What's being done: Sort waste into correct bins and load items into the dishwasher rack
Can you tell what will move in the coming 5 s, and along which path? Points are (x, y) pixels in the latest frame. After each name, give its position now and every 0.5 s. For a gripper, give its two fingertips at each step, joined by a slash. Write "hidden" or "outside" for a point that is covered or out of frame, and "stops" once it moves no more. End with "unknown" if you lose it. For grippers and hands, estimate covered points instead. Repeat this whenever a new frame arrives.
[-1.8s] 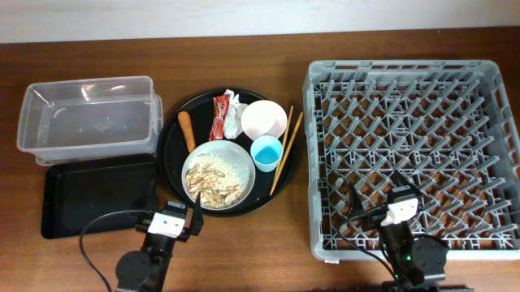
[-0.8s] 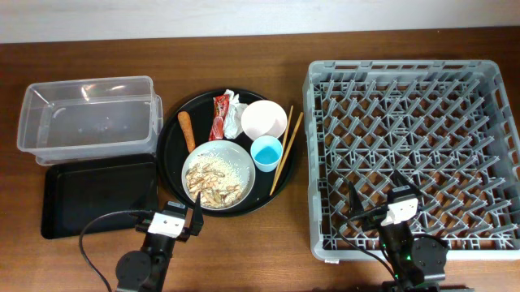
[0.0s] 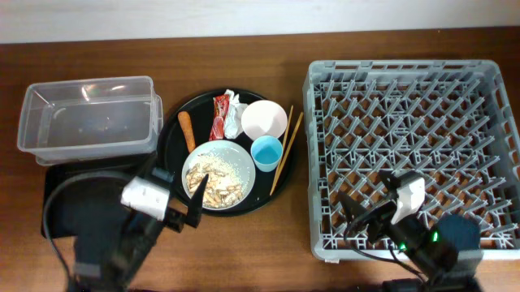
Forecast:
blue cup: (266, 153) (266, 153) (257, 144) (254, 134) (255, 136) (263, 137) hidden hidden (384, 195) stops
wooden chopstick: (287, 154) (287, 154) (291, 162) (294, 166) stops
robot's left gripper: (159, 153)/(207, 175) (212, 135)/(237, 145) (256, 150)/(256, 150) (228, 121)/(228, 121) (246, 130)/(246, 130) (246, 128)/(244, 131) (245, 124)/(247, 133) (245, 124)/(247, 133) (233, 125)/(247, 130) (123, 144)/(170, 134) (123, 142)/(170, 132)
robot's right gripper: (341, 192)/(378, 174) (327, 166)/(360, 163) (342, 169)/(379, 178) (330, 163)/(359, 165) (280, 171)/(281, 144) (261, 159)/(268, 141) (372, 189)/(396, 194) (364, 198)/(406, 210) (362, 169)/(362, 169) (398, 186)/(398, 186) (395, 198)/(395, 198)

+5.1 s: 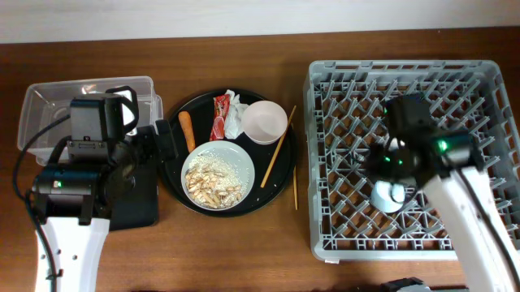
pink bowl: (264, 121) (264, 121) (264, 121) (259, 124) (387, 106) (407, 103) (408, 105) (403, 113) (385, 124) (377, 129) (372, 131)
robot's right gripper: (378, 172)/(386, 174) (271, 125)/(288, 124) (278, 126)/(287, 127) (277, 130)/(278, 130) (418, 98)/(418, 98) (413, 108)/(413, 108) (415, 104)/(415, 104) (410, 105)/(410, 105) (346, 117)/(372, 112) (269, 154)/(285, 155) (275, 161)/(275, 161)

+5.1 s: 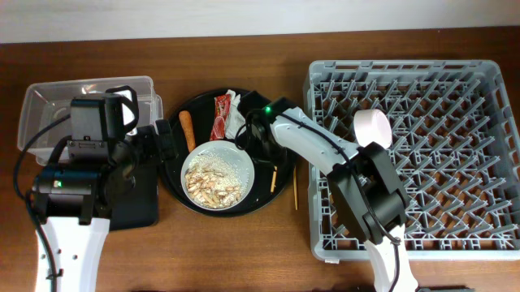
wooden chopstick: (278, 148) (326, 127) (327, 150) (327, 150) (327, 152) (330, 157) stops
wooden chopstick: (294, 166) (294, 166) (294, 166) (294, 166) (294, 166) (294, 167) (293, 163) (294, 163) (297, 162) (298, 162) (302, 153)
robot's right gripper: (276, 162)/(276, 162) (324, 136)/(336, 134) (287, 187)/(296, 185) (296, 197)/(305, 195) (282, 200)/(293, 194) (297, 198)/(297, 198) (290, 165)/(294, 164) (289, 194)/(291, 195) (297, 165)/(297, 165) (289, 184)/(301, 184) (303, 174)/(303, 174)

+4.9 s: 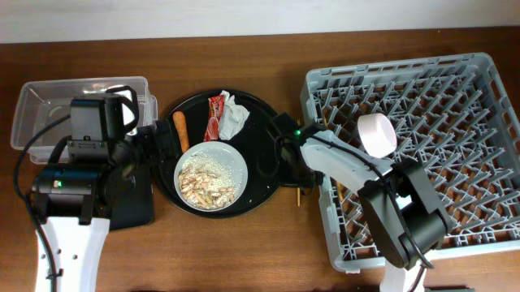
blue cup: hidden (398, 199) (392, 199) (389, 200) (392, 200) (392, 200) (391, 196) (391, 192) stops
wooden chopstick: (332, 157) (332, 157) (327, 158) (324, 158) (327, 161) (327, 161) (328, 154) (330, 147) stops
wooden chopstick: (299, 162) (316, 118) (320, 143) (323, 157) (326, 161) (326, 161) (328, 153) (330, 146) stops
robot's left gripper: (123, 142)/(170, 132) (123, 142)/(170, 132) (123, 142)/(170, 132) (123, 142)/(170, 132) (123, 142)/(170, 132) (123, 142)/(170, 132) (123, 142)/(170, 132) (140, 140)/(185, 131) (147, 137)/(190, 130) stops
robot's right gripper: (299, 182)/(300, 182) (316, 130)/(316, 130) (325, 159)/(344, 155) (304, 166)/(310, 166) (299, 161)/(312, 159) (314, 172)/(318, 172) (309, 147)/(328, 145) (343, 160)/(372, 150) (375, 206)/(424, 186) (349, 186)/(392, 172) (344, 186)/(384, 172)

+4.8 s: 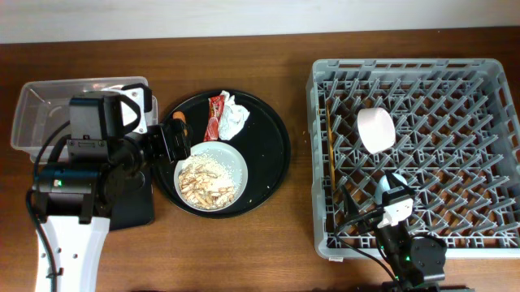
crumpled white napkin: (232, 116) (232, 116) (232, 116) (186, 118) (121, 123) (128, 128) (128, 128) (128, 128) (128, 128) hidden (128, 128)
red wrapper: (214, 118) hidden hidden hidden (217, 119) (199, 121) (155, 124) (118, 126) (112, 122) stops
carrot: (181, 131) (181, 131) (181, 131) (181, 131) (181, 131) (181, 131) (181, 131) (181, 131) (178, 127) (149, 158) (121, 213)
robot's left gripper: (147, 137)/(191, 130) (190, 122)/(228, 119) (229, 122)/(247, 125) (216, 106)/(216, 106) (120, 98)/(149, 88) (211, 122)/(231, 125) (145, 101)/(145, 101) (175, 108)/(194, 104) (180, 129)/(188, 127) (131, 149)/(140, 145) (111, 211)/(121, 187)

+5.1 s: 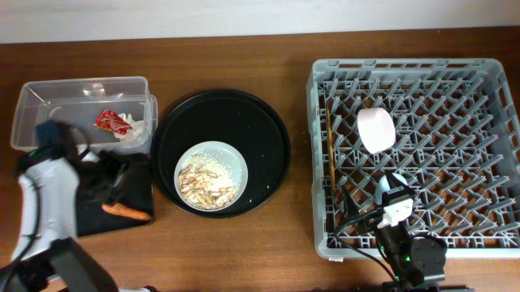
grey plate: (210, 176) (210, 176) (200, 160) (132, 188) (123, 180) (110, 175) (104, 195) (103, 179) (187, 110) (300, 105) (322, 115)
rice and food scraps: (206, 182) (206, 182) (194, 166) (132, 197) (117, 195) (107, 207) stops
robot's left gripper: (127, 193)/(139, 169) (239, 169)/(258, 173) (240, 171)/(240, 171) (174, 166)/(174, 166) (143, 152)/(143, 152) (110, 166)/(110, 166) (106, 178)/(106, 178) (106, 174)/(106, 174) (171, 137)/(171, 137) (324, 108)/(324, 108) (265, 133)/(289, 122)

